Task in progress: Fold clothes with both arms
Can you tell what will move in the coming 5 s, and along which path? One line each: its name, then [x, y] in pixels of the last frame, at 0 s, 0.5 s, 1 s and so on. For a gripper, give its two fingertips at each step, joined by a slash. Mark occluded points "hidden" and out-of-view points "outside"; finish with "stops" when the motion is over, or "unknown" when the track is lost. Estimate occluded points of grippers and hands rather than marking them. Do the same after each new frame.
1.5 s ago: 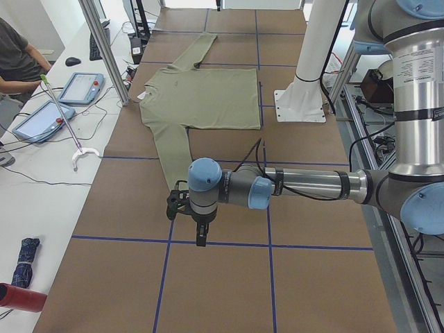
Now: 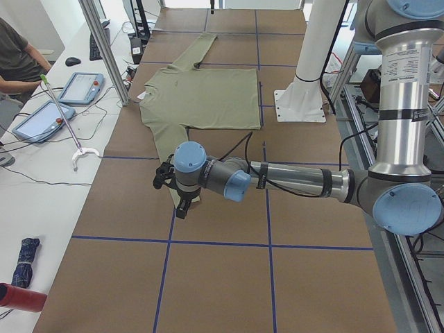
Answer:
robot's right gripper: [211, 16]/[211, 11] [208, 24]/[207, 19] [209, 32]/[207, 27] [211, 35]/[209, 30] [211, 37]/[210, 32] [211, 38]/[210, 33] [212, 37]/[211, 33] [211, 37]/[210, 32] [211, 36]/[211, 34] [209, 34]/[209, 34] [197, 35]/[197, 35]

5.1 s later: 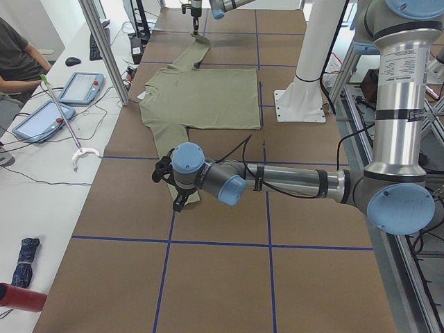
robot's left gripper: [181, 206]/[192, 185] [180, 203]/[191, 183] [181, 202]/[192, 182] [181, 203]/[192, 182] [181, 203]/[192, 182] [181, 203]/[192, 182] [180, 201]/[191, 181] [176, 195]/[184, 175] [185, 190]/[188, 171] [189, 199]/[188, 181] [188, 208]/[186, 190]
robot's right gripper: [194, 36]/[194, 36] [179, 48]/[179, 48] [170, 62]/[169, 61] [177, 84]/[177, 84] [185, 96]/[185, 95] [188, 102]/[187, 102] [194, 112]/[191, 106] [194, 105]/[193, 97] [194, 73]/[196, 65] [193, 51]/[193, 43] [194, 47]/[193, 39]

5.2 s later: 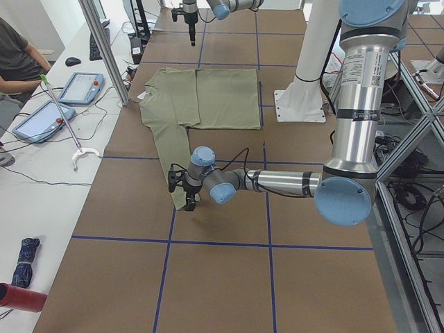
olive green long-sleeve shirt: [195, 111] [195, 111] [195, 111] [195, 110] [195, 109] [196, 107] [197, 103] [198, 100] stops
robot's left gripper: [187, 209]/[186, 192] [187, 209]/[186, 192] [188, 210]/[187, 193] [187, 203]/[187, 196] [186, 186]/[186, 186] [174, 149]/[174, 149] [168, 108]/[168, 108] [177, 64]/[177, 64] [189, 60]/[189, 60] [198, 57]/[198, 57] [202, 65]/[201, 53]
robot's right gripper: [194, 47]/[193, 38] [193, 46]/[193, 38] [193, 46]/[193, 38] [193, 46]/[193, 38] [193, 45]/[193, 37] [198, 40]/[198, 32] [204, 36]/[203, 29] [208, 36]/[207, 29] stops

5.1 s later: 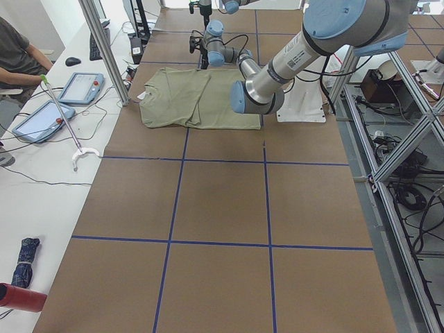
robot's left gripper: [202, 68]/[202, 54] [202, 85]/[204, 72] [206, 105]/[210, 93] [223, 114]/[226, 100] [230, 111]/[232, 97] stops
robot's right gripper: [208, 36]/[207, 29] [209, 37]/[209, 30] [219, 47]/[219, 40] [236, 61]/[237, 54] [250, 72]/[250, 64] [251, 74]/[252, 66] [254, 74]/[254, 66] [254, 74]/[255, 67] [254, 74]/[254, 69] stops

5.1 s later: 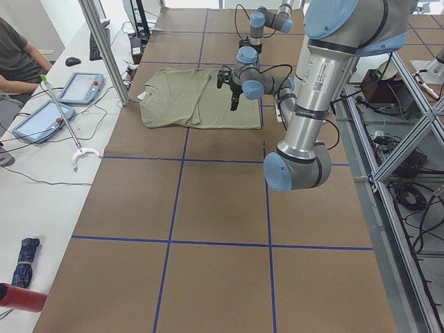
olive green long-sleeve shirt: [199, 99] [199, 99] [199, 99] [199, 99] [199, 99] [199, 99] [199, 99] [199, 98] [199, 97] [207, 96] [223, 95]
robot's left gripper: [232, 111]/[234, 97] [255, 121]/[254, 108] [259, 129]/[257, 117] [256, 129]/[254, 117] [256, 130]/[254, 120] [257, 132]/[255, 122] [257, 131]/[255, 123] [256, 128]/[256, 126] [257, 120]/[257, 120] [265, 106]/[265, 106] [286, 97]/[286, 96]
robot's right gripper: [254, 71]/[254, 71] [250, 67]/[250, 67] [248, 66]/[248, 66] [248, 66]/[248, 66] [248, 66]/[248, 66] [247, 66]/[248, 66] [247, 66]/[247, 66] [247, 66]/[247, 65] [247, 64]/[247, 64] [253, 58]/[253, 58] [270, 46]/[270, 46]

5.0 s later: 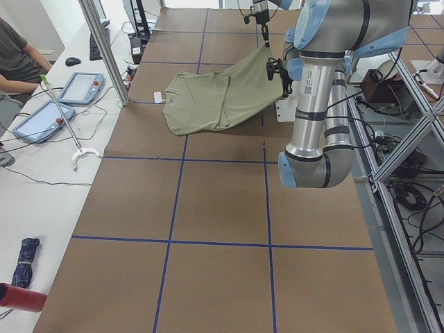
olive green long-sleeve shirt: [223, 95] [218, 98] [212, 101] [208, 102] [203, 103] stops
robot's left gripper: [285, 97]/[285, 96] [279, 101]/[279, 100] [251, 104]/[251, 104] [229, 104]/[229, 103] [202, 109]/[202, 108] [182, 122]/[181, 122] [176, 127]/[176, 127] [175, 127]/[175, 127] [175, 128]/[175, 127] [174, 125]/[174, 125] [175, 127]/[174, 121]
robot's right gripper: [269, 47]/[269, 47] [264, 47]/[264, 47] [237, 51]/[237, 51] [209, 51]/[209, 51] [195, 55]/[195, 55] [183, 61]/[183, 61] [179, 64]/[180, 64] [179, 64]/[179, 64] [179, 64]/[179, 64] [180, 66]/[180, 66] [181, 69]/[183, 67]

